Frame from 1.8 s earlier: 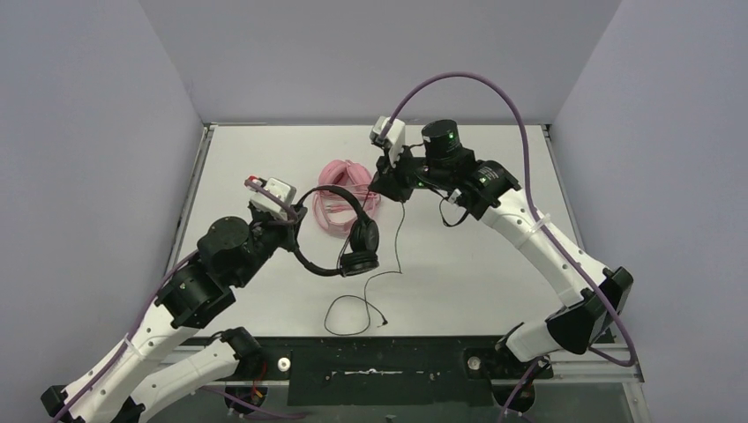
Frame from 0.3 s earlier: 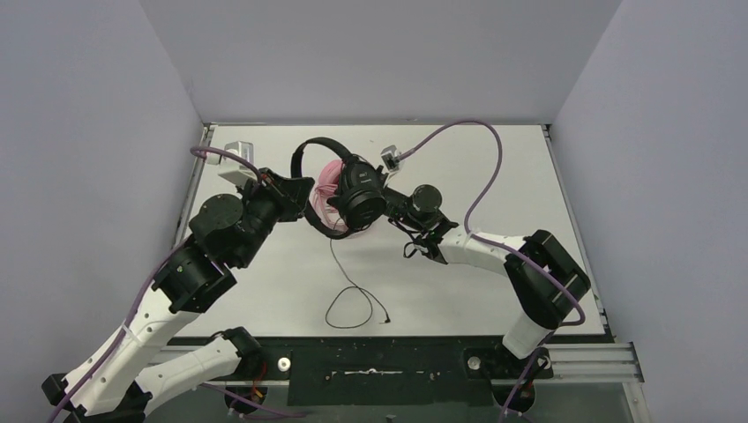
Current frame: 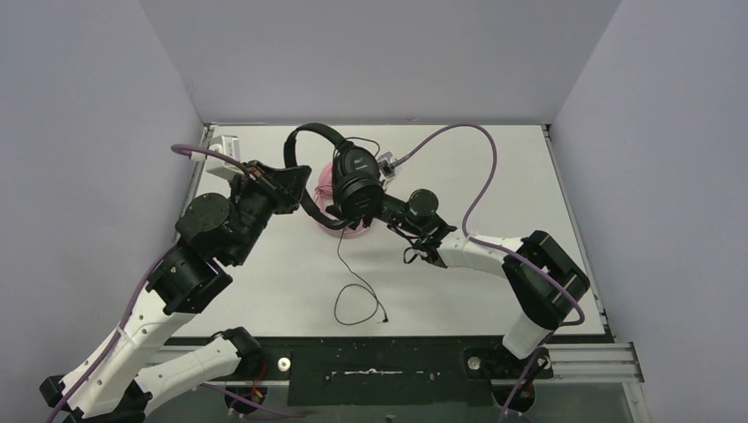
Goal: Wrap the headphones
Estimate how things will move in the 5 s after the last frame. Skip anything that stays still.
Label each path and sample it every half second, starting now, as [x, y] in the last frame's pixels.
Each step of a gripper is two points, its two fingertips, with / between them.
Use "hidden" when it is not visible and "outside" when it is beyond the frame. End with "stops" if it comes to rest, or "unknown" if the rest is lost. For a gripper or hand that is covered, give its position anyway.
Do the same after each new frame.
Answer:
black headphones with cable: [335, 178] [332, 159] [328, 117] [311, 124] [308, 136] [332, 195] [341, 230] [347, 217] [353, 203] [349, 174] [338, 121]
robot's left gripper: [306, 165]/[308, 165] [301, 151]/[303, 150] [282, 116]/[284, 115] [241, 108]/[244, 107] [253, 126]/[256, 126] [301, 169]/[303, 170] [312, 200]/[314, 201] [317, 210]/[319, 211] [326, 194]/[328, 194] [320, 159]/[322, 159] [298, 108]/[301, 108]
robot's right gripper: [327, 206]/[335, 198] [327, 212]/[329, 210] [326, 254]/[327, 253] [350, 278]/[352, 276] [365, 276]/[366, 273] [349, 228]/[351, 225] [373, 193]/[375, 190] [394, 192]/[395, 190] [378, 203]/[382, 200] [347, 199]/[350, 195] [332, 232]/[334, 230]

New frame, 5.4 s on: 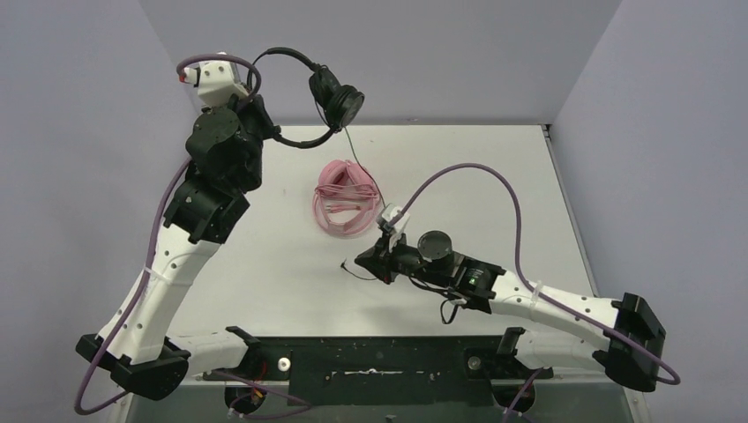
black headphones with cable: [311, 98] [310, 123] [328, 179] [339, 226] [344, 221] [348, 199] [355, 158] [335, 121] [320, 115] [320, 149] [327, 197]
robot's left gripper: [256, 95]/[259, 94] [253, 111]/[256, 111] [279, 157]/[282, 158] [318, 194]/[320, 195] [313, 202]/[316, 203] [305, 177]/[308, 178] [319, 147]/[322, 147] [290, 106]/[293, 105] [265, 110]/[267, 109] [270, 145]/[273, 144] [300, 181]/[302, 182]
robot's right gripper: [355, 259]/[357, 257] [366, 283]/[368, 280] [385, 222]/[387, 218] [388, 164]/[390, 161] [401, 187]/[403, 185] [378, 191]/[380, 190] [363, 191]/[366, 190] [352, 220]/[353, 219] [359, 264]/[361, 262] [354, 278]/[355, 274] [342, 203]/[344, 200]

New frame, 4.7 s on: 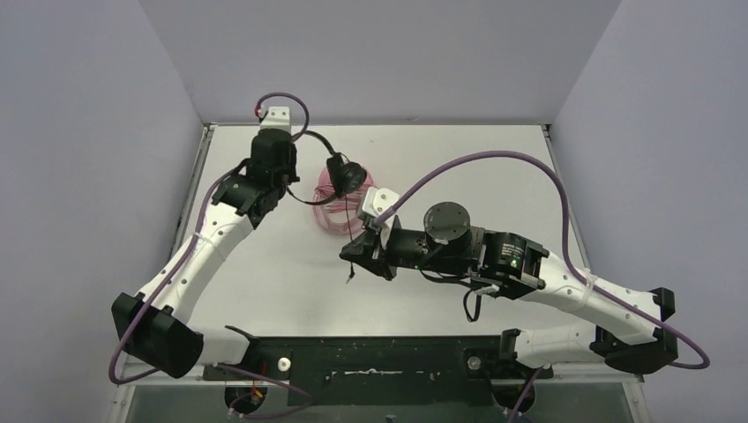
black headphones with cable: [325, 169] [328, 219] [338, 237] [332, 210] [318, 185] [316, 184] [321, 191] [325, 198] [327, 211] [330, 219] [333, 228]
robot's left gripper: [282, 163]/[284, 163] [304, 196]/[307, 197] [311, 214]/[314, 216] [295, 199]/[297, 198] [287, 184]/[289, 183] [276, 179]/[278, 178] [278, 180]/[280, 179] [288, 204]/[290, 203] [291, 224]/[293, 222] [296, 227]/[298, 226] [299, 234]/[301, 233]
robot's right gripper: [341, 252]/[342, 249] [353, 187]/[354, 185] [381, 216]/[382, 213] [364, 230]/[366, 229] [330, 215]/[331, 214] [329, 215]/[329, 215] [320, 212]/[320, 212] [323, 223]/[325, 224] [329, 229]/[331, 230] [327, 227]/[332, 229] [317, 233]/[330, 234]

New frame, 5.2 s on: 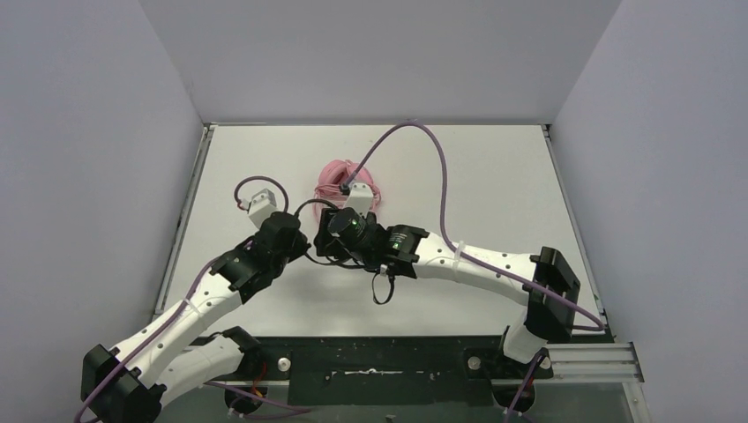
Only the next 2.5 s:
black headphones with cable: [334, 233] [334, 235] [331, 231] [332, 249] [336, 263] [338, 269]
robot's left gripper: [302, 237]/[304, 236] [302, 241]/[304, 239] [298, 235]/[300, 234] [297, 256]/[299, 255] [301, 268]/[303, 268] [294, 269]/[311, 264]
robot's right gripper: [318, 241]/[337, 240] [317, 255]/[343, 248] [308, 264]/[334, 252] [328, 227]/[356, 208] [376, 210]/[407, 193] [408, 200]/[440, 189]

